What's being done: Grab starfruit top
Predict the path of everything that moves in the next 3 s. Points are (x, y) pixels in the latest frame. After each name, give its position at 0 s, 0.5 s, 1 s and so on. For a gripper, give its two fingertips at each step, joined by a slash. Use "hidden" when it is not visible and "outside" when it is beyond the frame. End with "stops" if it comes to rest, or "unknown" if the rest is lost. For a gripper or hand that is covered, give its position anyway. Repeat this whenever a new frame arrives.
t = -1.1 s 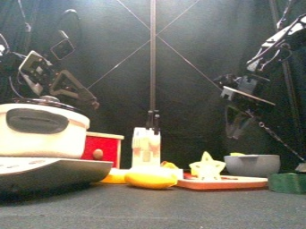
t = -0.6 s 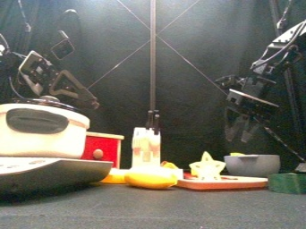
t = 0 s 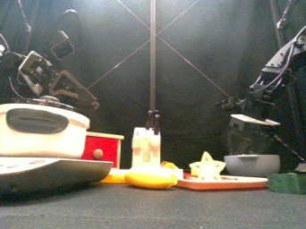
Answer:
pale yellow starfruit piece: (242, 162) (240, 160) (239, 159) (237, 158) stops
right gripper: (233, 161)/(256, 163) (233, 156)/(250, 157) (234, 152)/(245, 152) (234, 149)/(241, 149) (232, 153)/(245, 155) (231, 158)/(249, 160) (230, 160)/(252, 163)

